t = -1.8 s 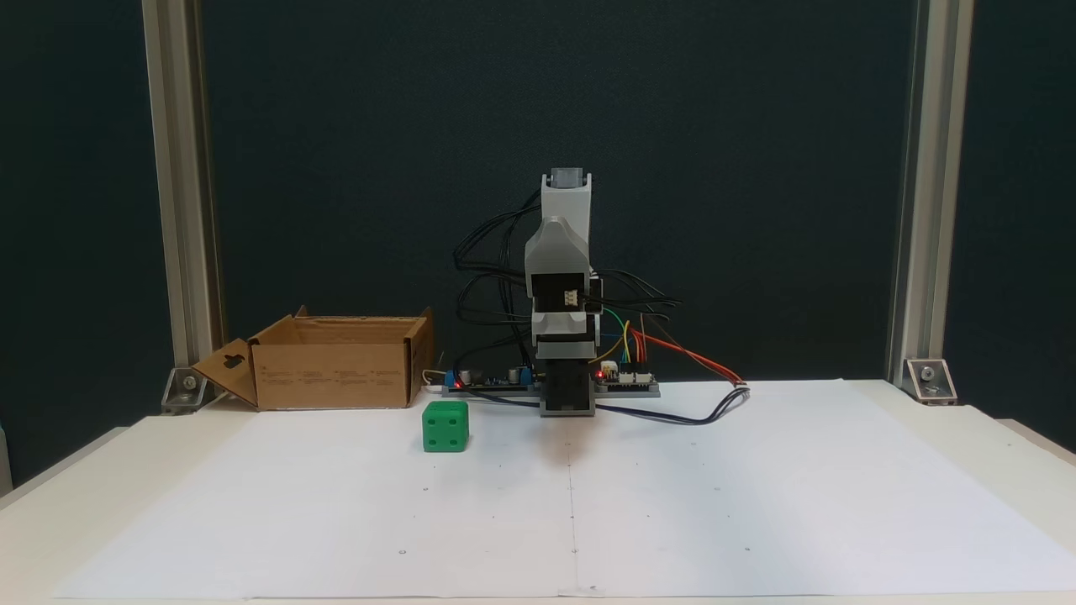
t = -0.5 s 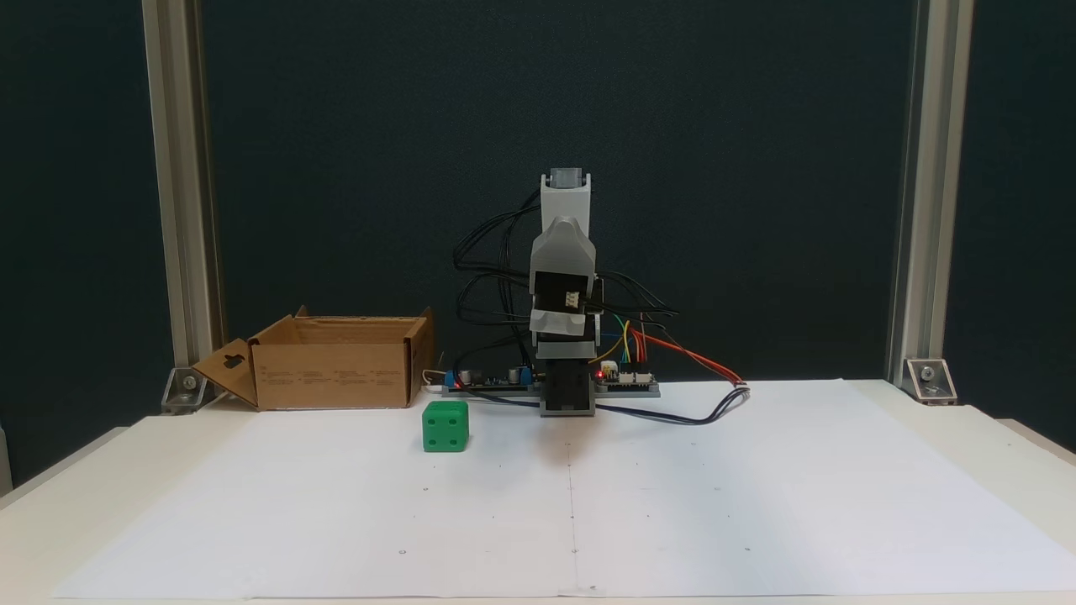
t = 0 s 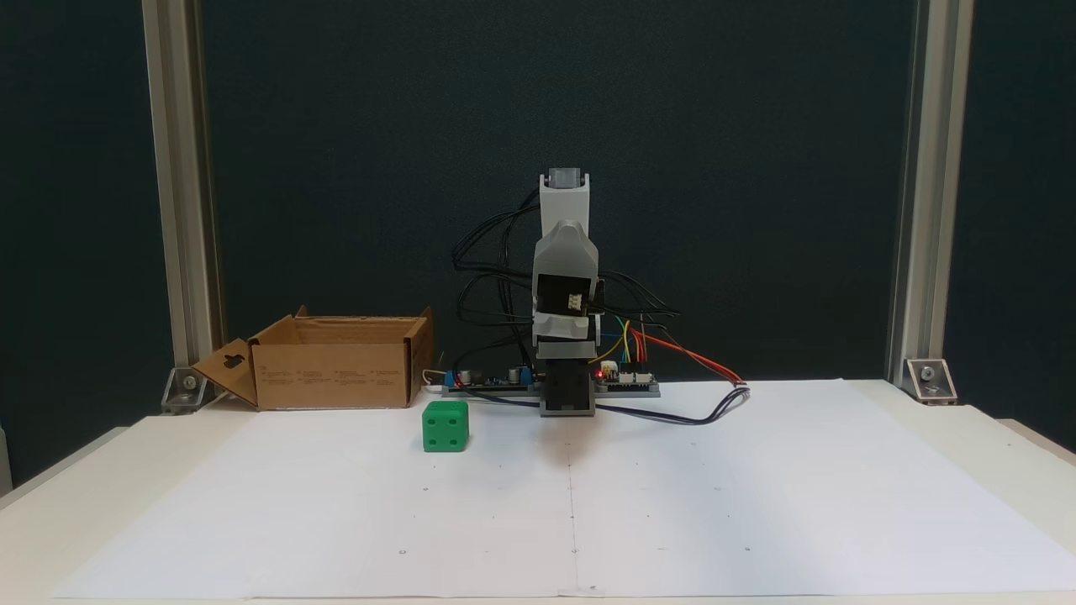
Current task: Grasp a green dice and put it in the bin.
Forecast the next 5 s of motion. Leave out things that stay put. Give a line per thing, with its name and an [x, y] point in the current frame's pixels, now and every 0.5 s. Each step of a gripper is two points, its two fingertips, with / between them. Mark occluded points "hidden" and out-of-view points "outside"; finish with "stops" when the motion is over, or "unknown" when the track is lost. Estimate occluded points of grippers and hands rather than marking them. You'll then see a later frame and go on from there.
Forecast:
grey robot gripper: [568, 222]/[568, 230] [560, 373]/[562, 380] [546, 370]/[550, 370] [513, 313]/[537, 324] [480, 267]/[521, 287] [457, 282]/[489, 293] [429, 306]/[460, 308] [423, 330]/[453, 326] [422, 355]/[453, 345] [423, 368]/[453, 357] [429, 378]/[458, 367]

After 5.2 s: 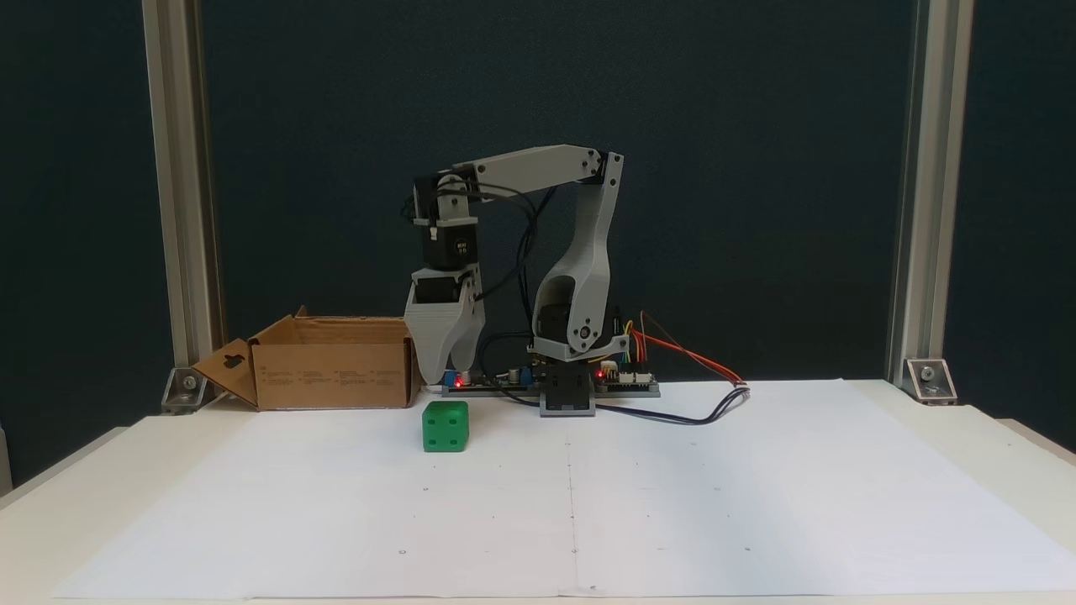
grey robot gripper: [432, 383]/[461, 371] [429, 397]/[457, 386] [426, 411]/[453, 400] [431, 415]/[454, 405] [438, 418]/[456, 408] [444, 420]/[457, 410] [445, 423]/[457, 411] [448, 428]/[457, 415] [439, 427]/[459, 414] [435, 432]/[457, 419] [433, 439]/[454, 424]

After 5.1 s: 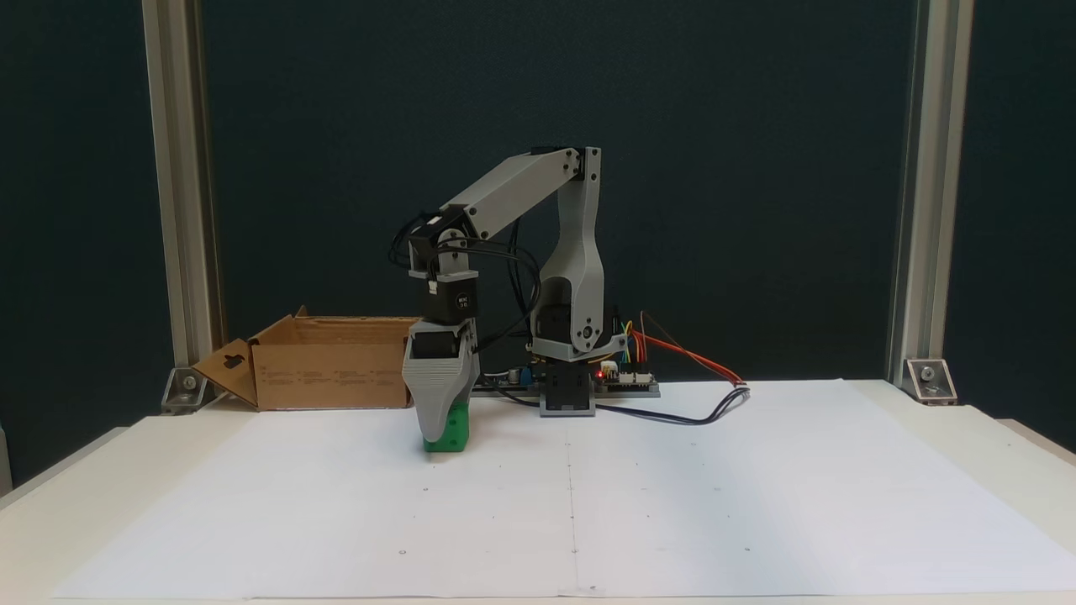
green dice: [446, 427] [446, 427] [444, 416] [441, 397] [419, 279] [365, 252] [332, 290] [333, 319] hidden hidden hidden
grey robot gripper: [432, 440]/[454, 425] [432, 447]/[453, 429] [430, 437]/[452, 420] [425, 418]/[451, 402] [389, 290]/[438, 295] [336, 254]/[387, 273] [309, 287]/[353, 306] [288, 265]/[331, 298] [234, 142]/[277, 215] [452, 216]/[474, 283] [558, 390]/[561, 398]

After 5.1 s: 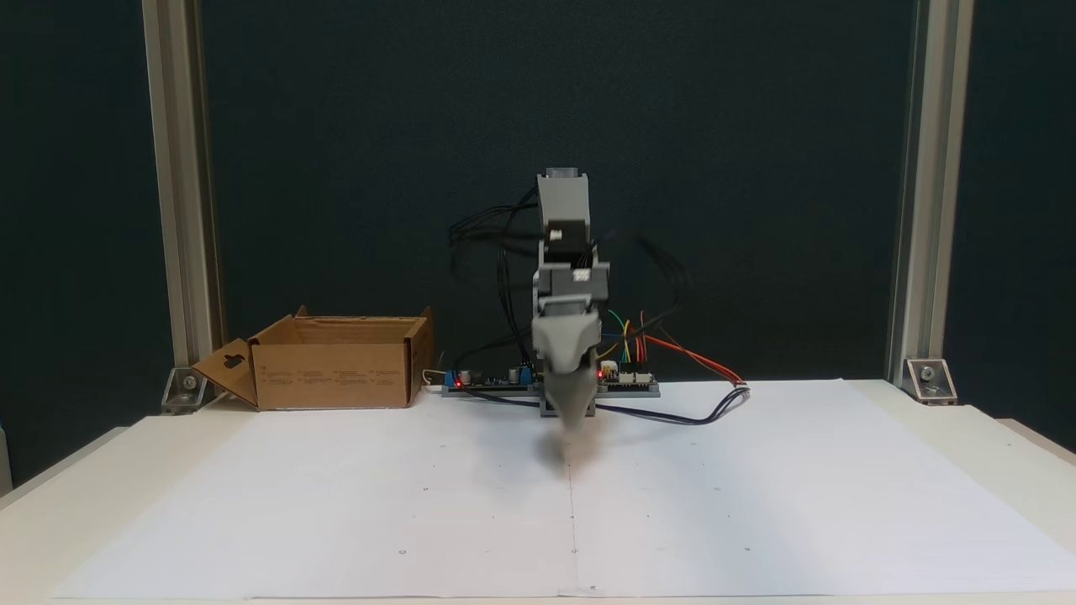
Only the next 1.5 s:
grey robot gripper: [570, 427]/[570, 422] [557, 434]/[558, 430] [553, 298]/[555, 302] [551, 217]/[553, 225]

